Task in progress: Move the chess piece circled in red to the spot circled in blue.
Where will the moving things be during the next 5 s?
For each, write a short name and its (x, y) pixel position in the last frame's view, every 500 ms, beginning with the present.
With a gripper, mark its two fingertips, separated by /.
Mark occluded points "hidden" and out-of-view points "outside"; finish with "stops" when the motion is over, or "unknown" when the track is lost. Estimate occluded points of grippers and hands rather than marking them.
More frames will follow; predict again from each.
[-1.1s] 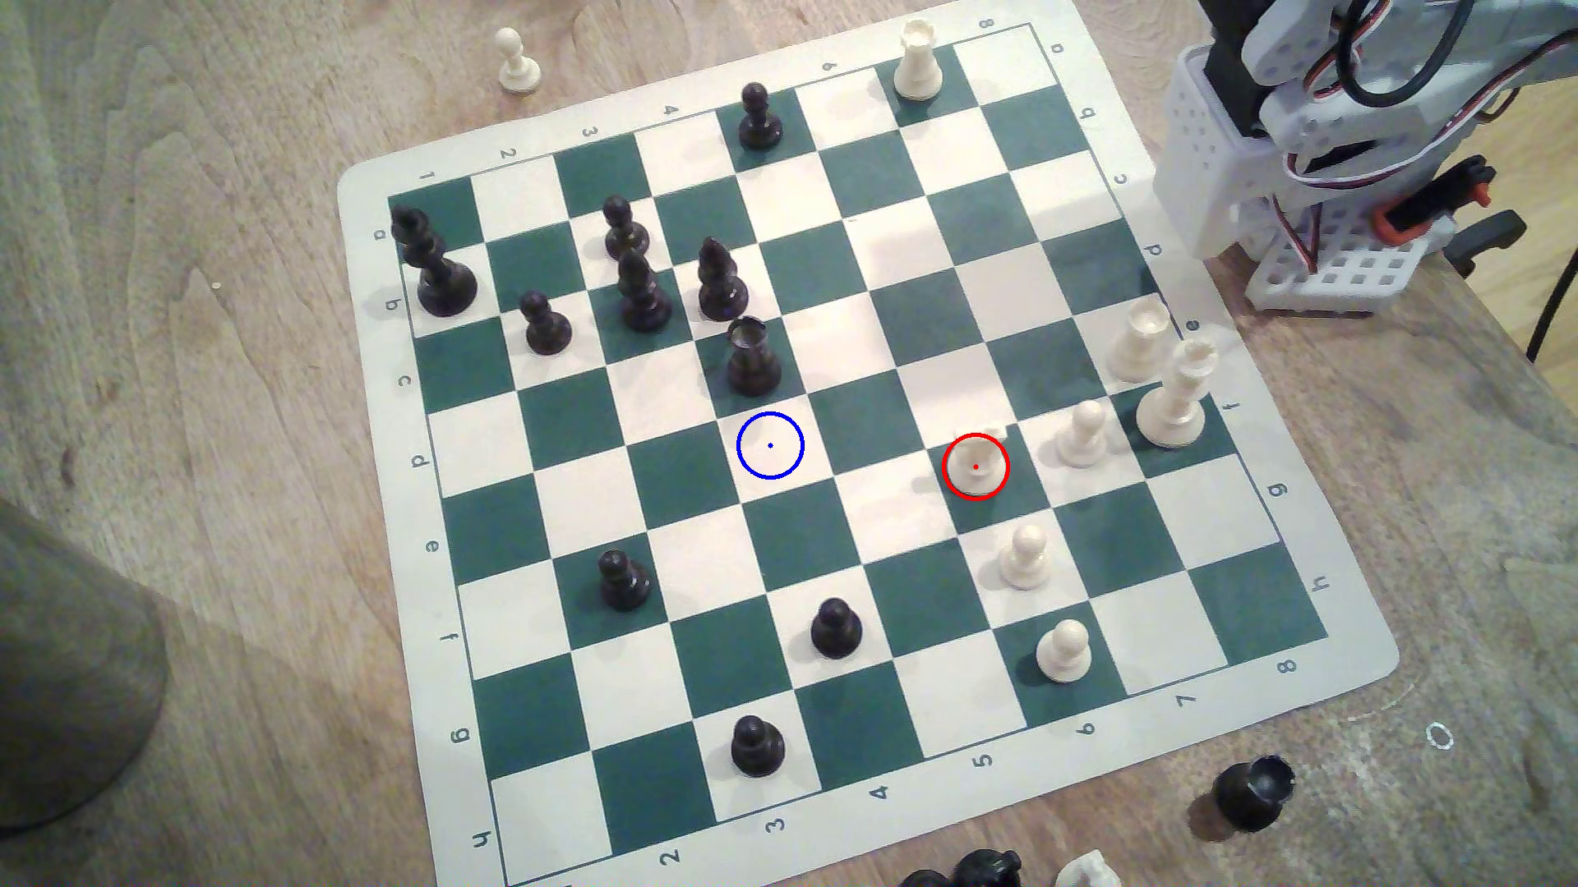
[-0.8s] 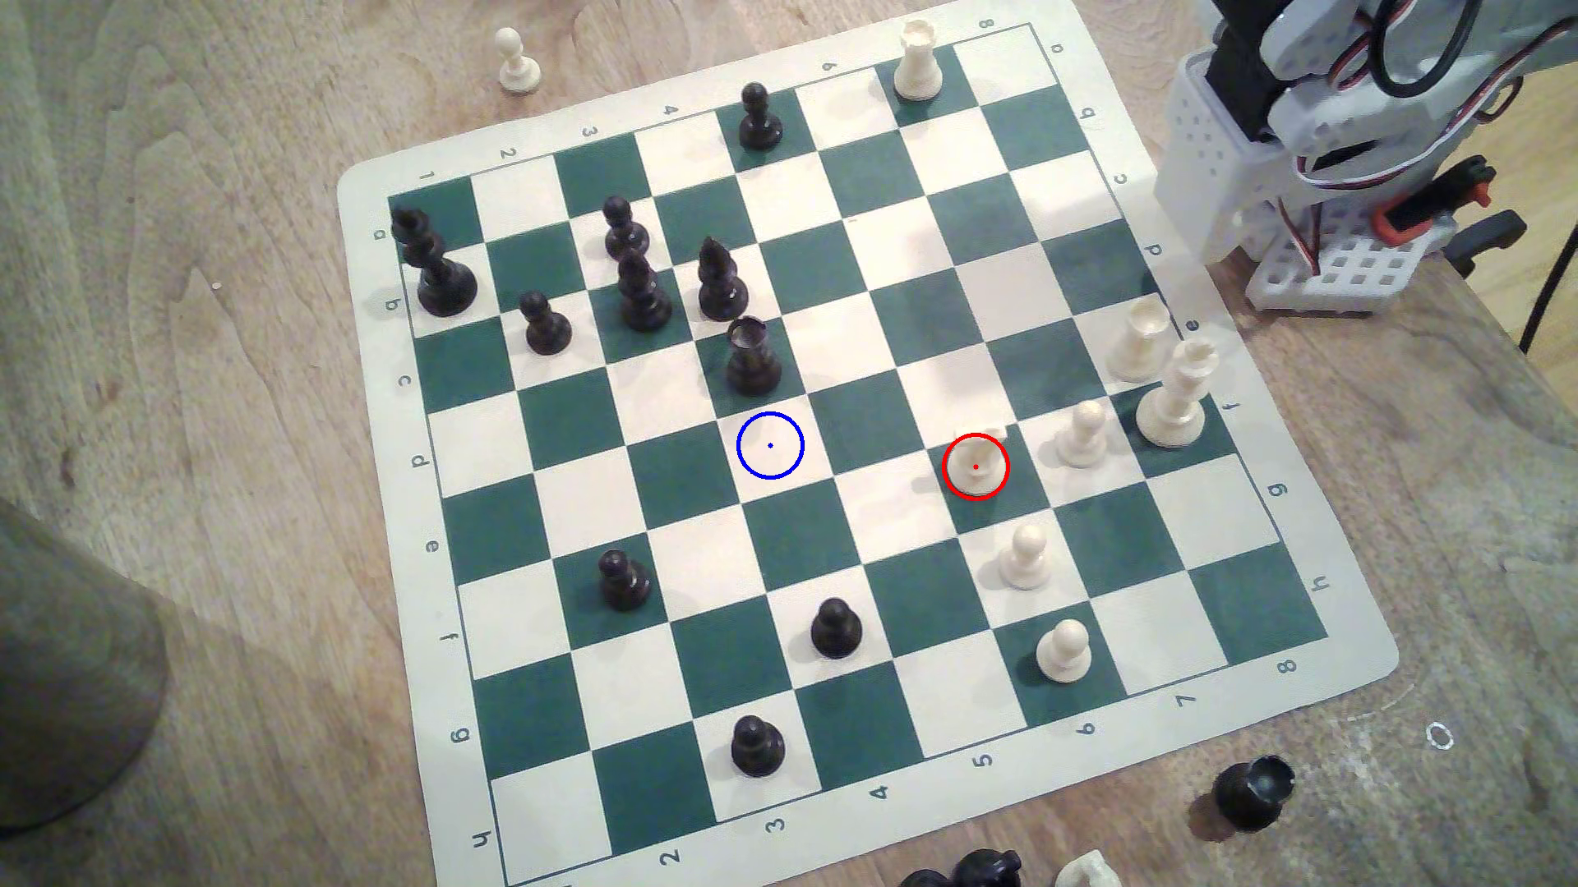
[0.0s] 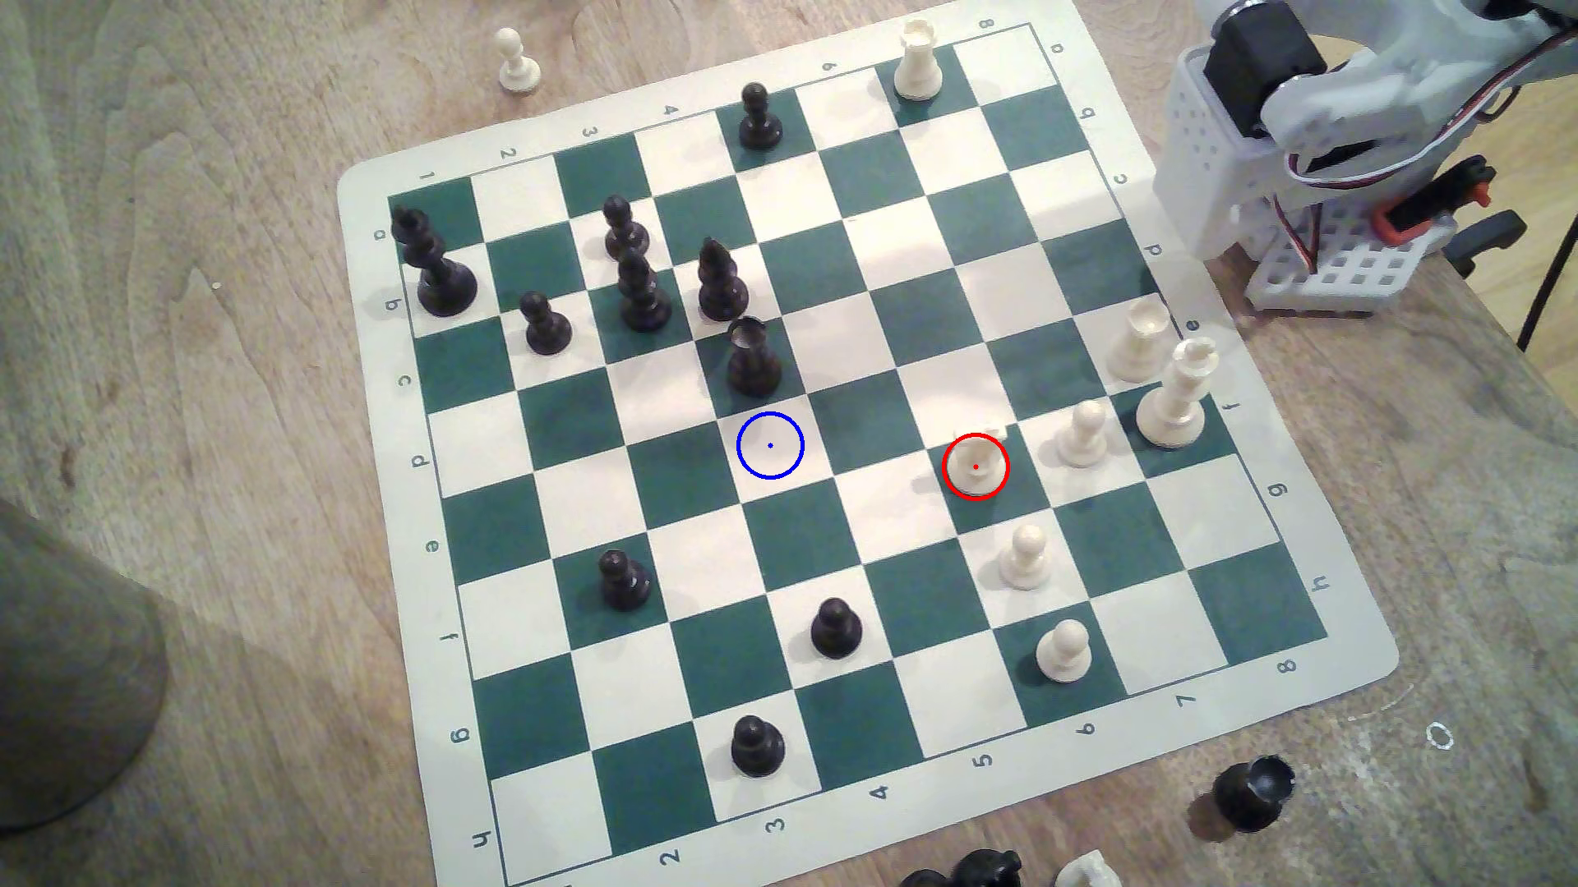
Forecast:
white chess knight: (979, 458) (979, 458) (979, 458) (979, 458) (979, 458) (979, 458) (979, 458) (979, 458) (979, 458) (974, 448) (914, 422)
white robot gripper: outside outside (900, 197)/(939, 222) (975, 272)/(995, 306) (1041, 325)/(1054, 385) (1024, 358)/(1047, 442) (1011, 399)/(1040, 482) (992, 420)/(1017, 497) (980, 431)/(997, 482) (973, 431)/(985, 467) (914, 408)/(921, 440)

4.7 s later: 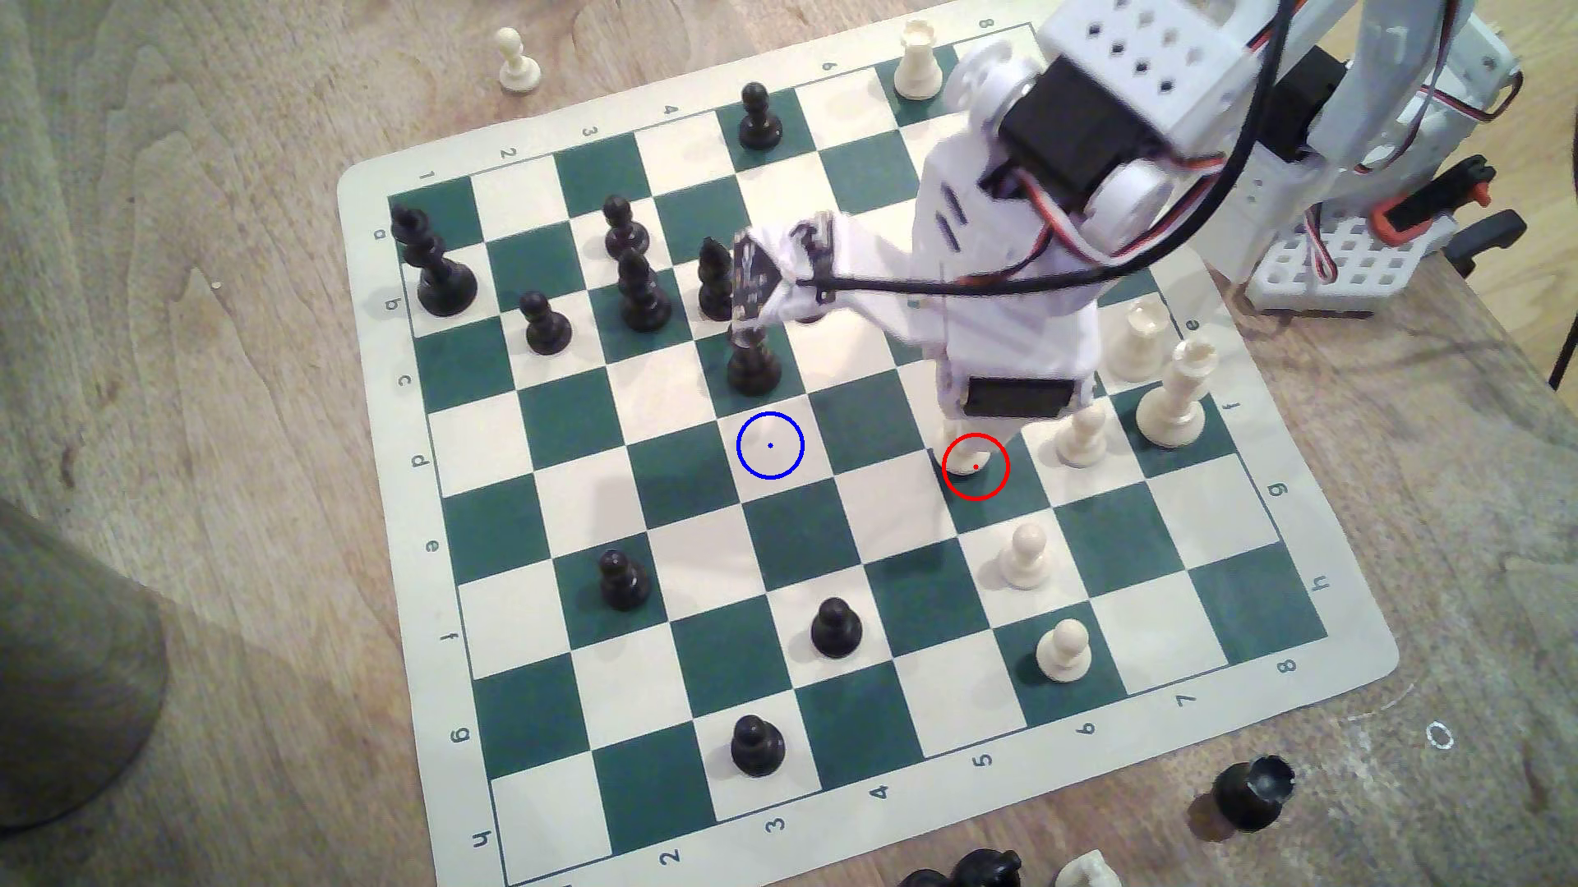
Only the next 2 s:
white chess knight: (971, 441) (863, 405) (774, 388) (765, 434) (769, 443)
white robot gripper: (971, 429)/(981, 461) (865, 389)/(868, 421) (776, 368)/(774, 400) (765, 414)/(763, 446) (769, 424)/(767, 456)

